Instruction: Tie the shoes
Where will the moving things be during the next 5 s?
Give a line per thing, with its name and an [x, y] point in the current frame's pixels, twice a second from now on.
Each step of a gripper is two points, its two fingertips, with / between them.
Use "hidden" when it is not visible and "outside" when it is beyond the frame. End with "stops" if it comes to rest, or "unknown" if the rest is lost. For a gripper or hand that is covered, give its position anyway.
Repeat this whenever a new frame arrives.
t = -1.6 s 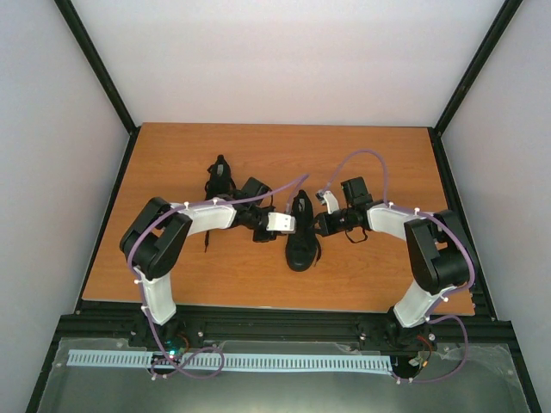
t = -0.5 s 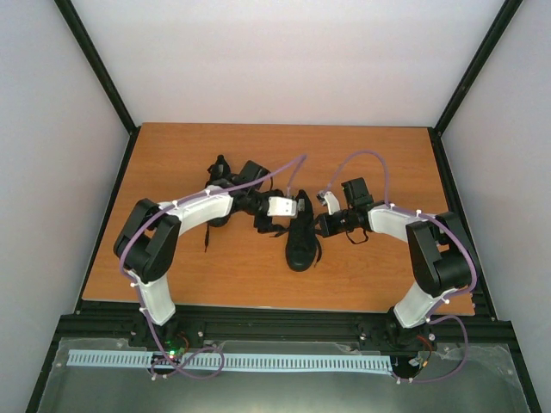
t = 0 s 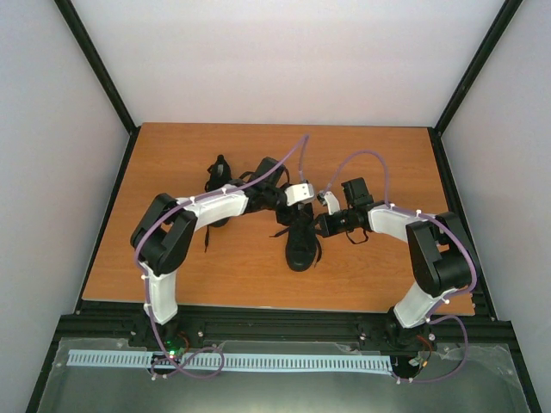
robot's left gripper: [307, 203]/[310, 220] [307, 209]/[310, 218] [306, 208]/[306, 209] [299, 210]/[299, 211] [297, 208]/[297, 210] [281, 191]/[291, 204] [295, 193]/[294, 216] [299, 202]/[300, 219] stops
robot's right gripper: [309, 229]/[309, 229] [309, 229]/[309, 229] [309, 229]/[310, 229] [310, 227]/[310, 226] [311, 226]/[311, 226] [310, 225]/[311, 225] [310, 224]/[310, 224] [309, 221]/[310, 221] [306, 221]/[312, 219] [304, 212]/[311, 210] [304, 214]/[308, 213]

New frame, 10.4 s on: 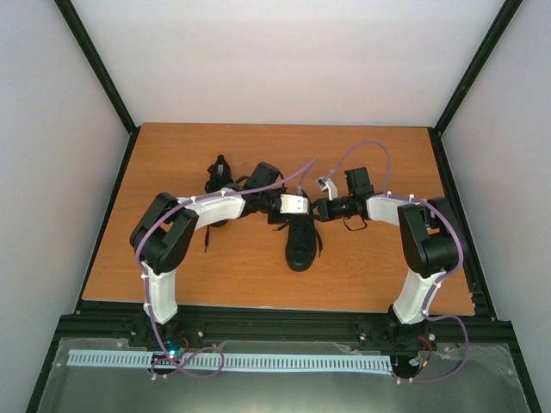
robot's right gripper: [303, 213]/[305, 213] [305, 210]/[305, 210] [305, 212]/[305, 212] [305, 210]/[305, 210] [305, 211]/[306, 211] [304, 212]/[307, 212] [311, 206]/[314, 206] [303, 210]/[306, 209] stops

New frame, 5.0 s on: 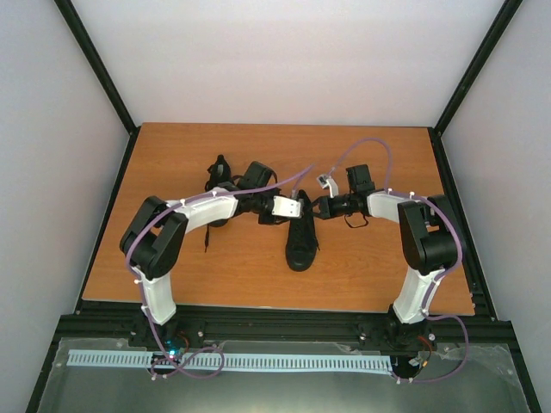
robot's left gripper: [291, 209]/[290, 217] [292, 201]/[287, 223] [299, 200]/[300, 217] [298, 212]/[298, 213] [287, 214]/[287, 215] [281, 222]/[281, 222] [280, 212]/[280, 212] [280, 200]/[280, 200] [279, 200]/[279, 201] [280, 203]/[280, 225] [297, 201]/[299, 219]
robot's right gripper: [305, 211]/[306, 211] [305, 212]/[305, 212] [304, 212]/[305, 212] [304, 211]/[305, 211] [309, 213]/[310, 213] [316, 217]/[317, 217] [322, 217]/[323, 217] [323, 227]/[324, 227] [323, 231]/[324, 231] [319, 227]/[320, 227] [319, 226]/[320, 226]

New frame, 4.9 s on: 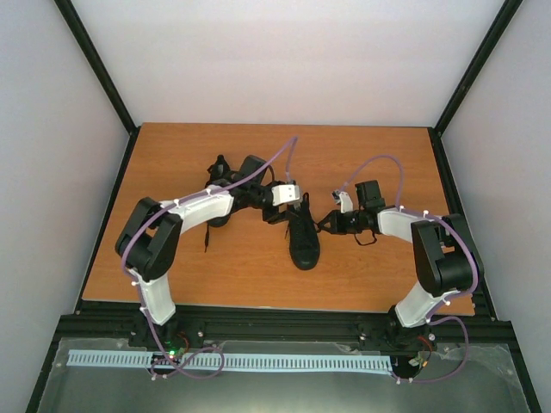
robot's left gripper: [296, 199]/[297, 218] [301, 207]/[302, 213] [291, 211]/[291, 212] [281, 223]/[281, 223] [281, 223]/[281, 225] [281, 220]/[281, 231] [277, 197]/[278, 222] [284, 200]/[284, 217] [284, 209]/[284, 209] stops
robot's right gripper: [319, 226]/[320, 226] [319, 224]/[319, 224] [318, 217]/[318, 217] [316, 218]/[317, 218] [313, 211]/[321, 212] [296, 201]/[301, 200] [292, 203]/[297, 202] [292, 204]/[297, 203] [298, 201]/[305, 200] [303, 220]/[313, 220] [311, 218]/[320, 220]

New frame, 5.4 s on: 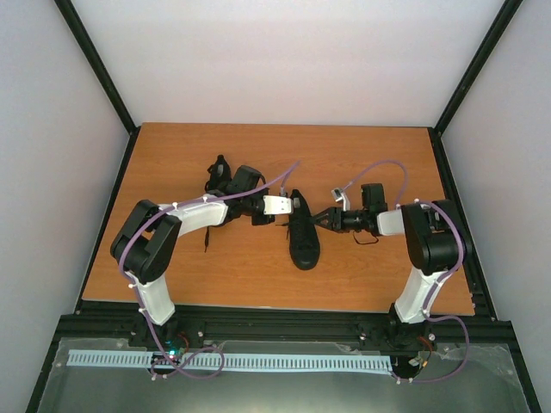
robot's left gripper: [283, 210]/[283, 210] [283, 210]/[283, 210] [275, 204]/[275, 205] [275, 203]/[275, 204] [277, 203]/[277, 203] [284, 199]/[282, 220] [287, 204]/[285, 224] [301, 201]/[304, 214] [302, 208]/[305, 216] [301, 213]/[302, 218] [301, 212]/[303, 222]
robot's right gripper: [311, 220]/[316, 222] [310, 220]/[314, 221] [313, 221]/[313, 221] [314, 229]/[314, 229] [314, 233]/[314, 233] [313, 218]/[314, 218] [308, 218]/[309, 218] [306, 219]/[306, 219] [309, 216]/[309, 215] [312, 213]/[312, 213] [313, 219]/[314, 219]

